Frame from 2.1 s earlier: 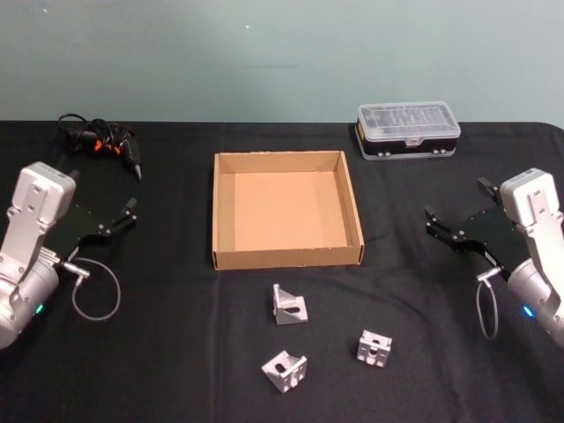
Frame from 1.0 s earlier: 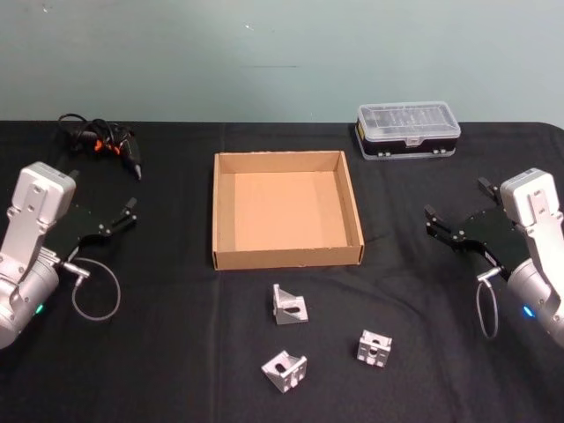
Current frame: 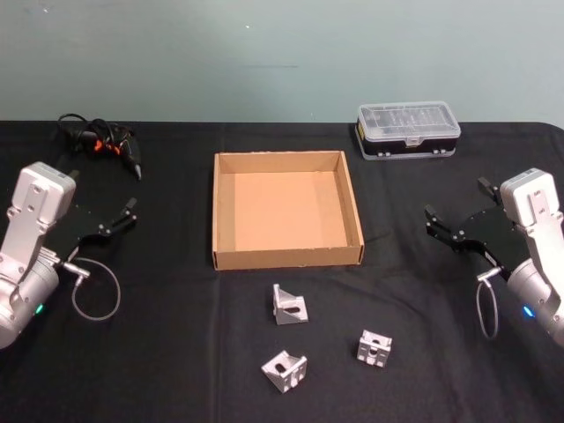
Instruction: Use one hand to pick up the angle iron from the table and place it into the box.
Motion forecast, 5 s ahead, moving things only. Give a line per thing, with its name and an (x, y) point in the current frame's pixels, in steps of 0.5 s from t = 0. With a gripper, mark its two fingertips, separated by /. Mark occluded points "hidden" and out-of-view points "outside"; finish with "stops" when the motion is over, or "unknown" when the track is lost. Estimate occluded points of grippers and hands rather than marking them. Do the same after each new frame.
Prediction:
silver angle bracket: (375, 349) (375, 349) (375, 349) (375, 349) (375, 349) (375, 349) (374, 349) (373, 348) (373, 347) (372, 350) (375, 329)
robot's right gripper: (431, 210)/(481, 183) (434, 208)/(484, 182) (432, 205)/(481, 174) (396, 235)/(435, 193) (362, 310)/(389, 262) (365, 357)/(388, 305) (370, 370)/(391, 320) (365, 375)/(384, 325) (365, 365)/(377, 335) (373, 355)/(375, 348) (376, 335)/(378, 330)

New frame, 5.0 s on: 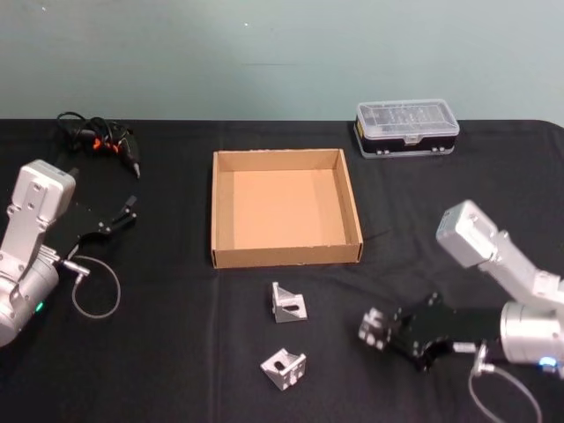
silver angle bracket: (375, 329) (359, 264) (343, 199) (326, 200) (316, 221) (318, 226) (323, 229) stops
robot's right gripper: (376, 335)/(378, 330) (379, 226)/(382, 221) (347, 185)/(350, 181) (316, 201)/(319, 197) (311, 220)/(313, 216) (319, 226)/(323, 220) (321, 211)/(339, 188) (324, 233)/(350, 186) (334, 305)/(343, 243) (342, 374)/(329, 305) (341, 400)/(319, 333)

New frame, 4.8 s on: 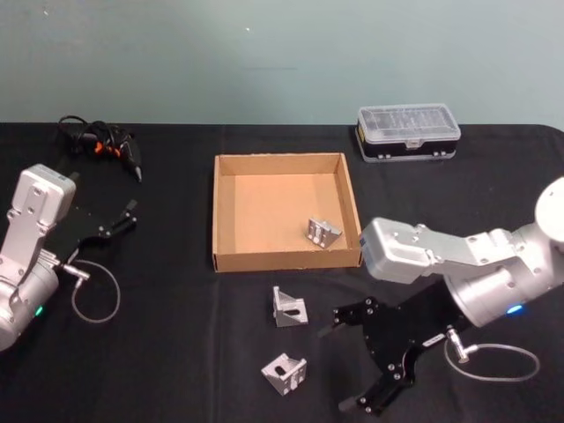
silver angle bracket: (285, 371) (285, 371) (285, 371) (285, 371) (285, 371) (285, 371) (285, 370) (284, 354) (279, 276) (291, 205) (271, 207)
robot's right gripper: (347, 402)/(327, 334) (328, 393)/(305, 329) (313, 400)/(287, 339) (307, 406)/(280, 346) (304, 408)/(278, 350) (298, 401)/(278, 357) (290, 384)/(283, 367) (287, 372)/(284, 366) (278, 290)/(277, 284) (287, 211)/(288, 206) (268, 212)/(269, 207)

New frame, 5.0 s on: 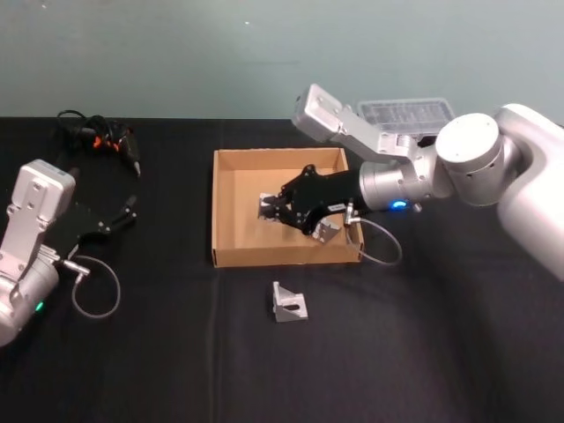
silver angle bracket: (271, 207) (263, 222) (239, 234) stops
robot's right gripper: (268, 212)/(269, 207) (265, 226)/(266, 219) (262, 217)/(271, 188) (280, 212)/(307, 163) (287, 270)/(310, 216) (292, 323)/(305, 265) (307, 332)/(314, 276) (294, 331)/(299, 276) (282, 328)/(286, 275) (277, 332)/(280, 279) (275, 334)/(277, 281)

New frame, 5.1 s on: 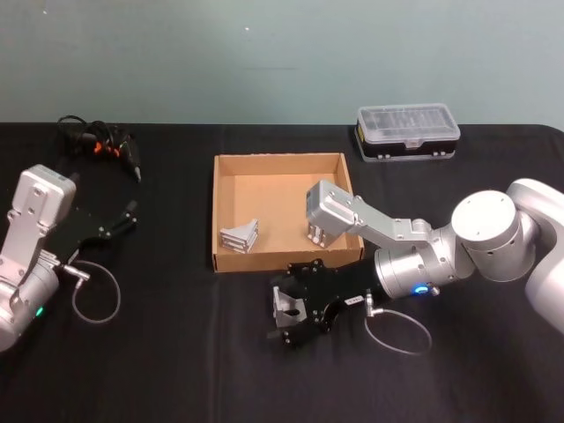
silver angle bracket: (289, 306) (289, 303) (288, 300) (293, 262) (305, 186) (311, 156) (312, 161) (312, 168) (310, 179) (307, 192) (305, 193)
robot's right gripper: (274, 334)/(277, 282) (273, 332)/(275, 285) (273, 318)/(274, 293) (273, 284)/(277, 259) (288, 184)/(303, 163) (292, 145)/(311, 130) (290, 156)/(309, 143) (294, 166)/(313, 154) (295, 172)/(313, 160) (287, 180)/(321, 157) (303, 164)/(345, 137)

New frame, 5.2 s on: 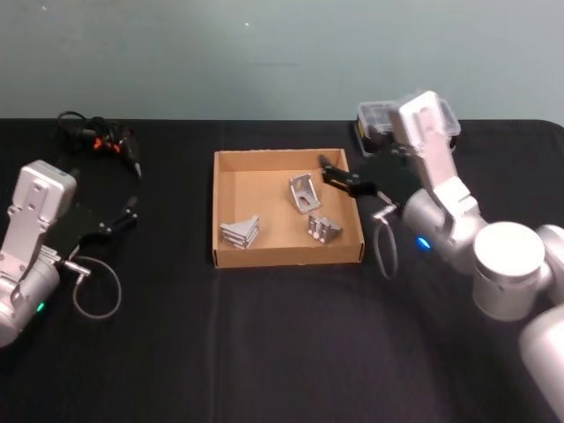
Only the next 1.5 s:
robot's right gripper: (325, 163)/(371, 134) (376, 183)/(426, 158) (382, 186)/(433, 162) (381, 186)/(432, 162)

